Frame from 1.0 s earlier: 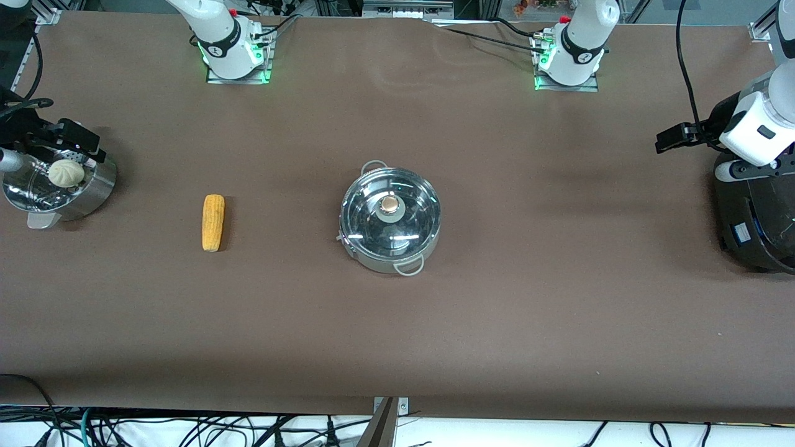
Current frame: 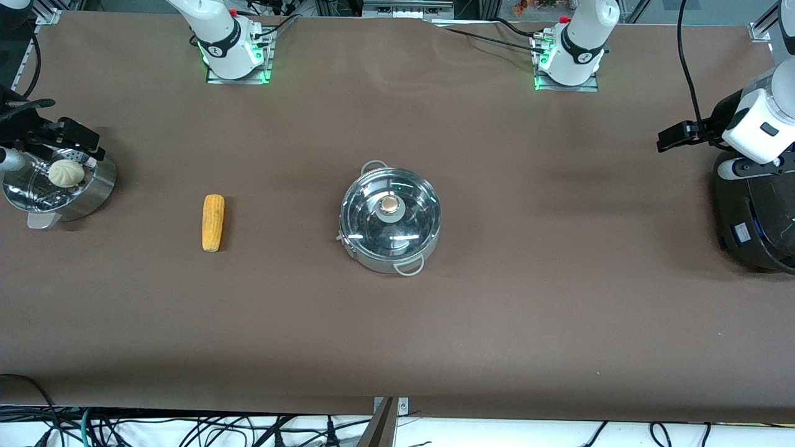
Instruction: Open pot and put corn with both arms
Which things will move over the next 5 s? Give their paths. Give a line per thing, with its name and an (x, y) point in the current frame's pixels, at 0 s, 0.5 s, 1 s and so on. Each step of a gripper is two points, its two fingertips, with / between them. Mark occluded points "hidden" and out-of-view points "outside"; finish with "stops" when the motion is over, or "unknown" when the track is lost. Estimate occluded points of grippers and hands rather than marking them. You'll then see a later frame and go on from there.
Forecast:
glass pot lid with knob: (390, 212) (390, 212) (390, 212) (390, 212) (390, 212) (390, 212) (390, 212) (390, 212) (390, 212) (391, 212) (406, 210)
robot's left gripper: (660, 147)/(708, 141) (661, 147)/(708, 141) (661, 147)/(708, 140) (648, 147)/(695, 141) (544, 149)/(589, 138) (427, 176)/(468, 165) (384, 209)/(422, 199) (376, 209)/(412, 201) (376, 209)/(408, 202) (379, 209)/(398, 205) (383, 208)/(403, 203)
robot's right gripper: (53, 156)/(101, 156) (53, 156)/(100, 156) (53, 156)/(101, 156) (56, 155)/(103, 155) (64, 154)/(111, 153) (133, 184)/(172, 182) (168, 219)/(203, 217) (190, 221)/(221, 220) (201, 225)/(218, 225) (202, 229)/(213, 229) (195, 231)/(207, 231)

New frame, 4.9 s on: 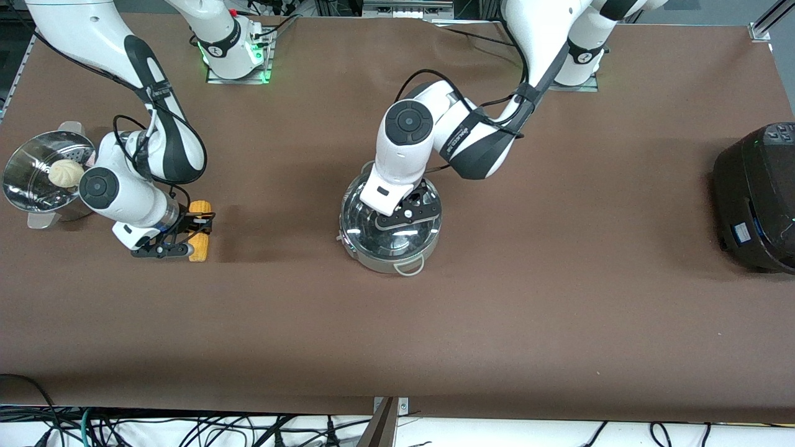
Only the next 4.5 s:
yellow corn cob: (199, 231) (231, 225) (264, 219) (311, 220) (359, 221) (400, 223) (405, 224) (410, 226) stops
glass pot lid with knob: (391, 212) (478, 200) (565, 188) (571, 196) (573, 205) (574, 212) stops
robot's left gripper: (380, 209)/(399, 205) (448, 202)/(470, 199) (562, 183)/(583, 184) (586, 199)/(605, 201) (573, 205)/(590, 207) (568, 206)/(592, 208) (587, 186)/(623, 189) (618, 149)/(664, 152) (621, 149)/(666, 151) (624, 150)/(673, 152)
robot's right gripper: (195, 231)/(207, 231) (194, 228)/(206, 228) (257, 218)/(270, 219) (358, 206)/(371, 210) (384, 217)/(396, 221) (354, 218)/(387, 230) (230, 216)/(271, 217) (132, 202)/(176, 196) (97, 166)/(143, 161) (75, 156)/(123, 153)

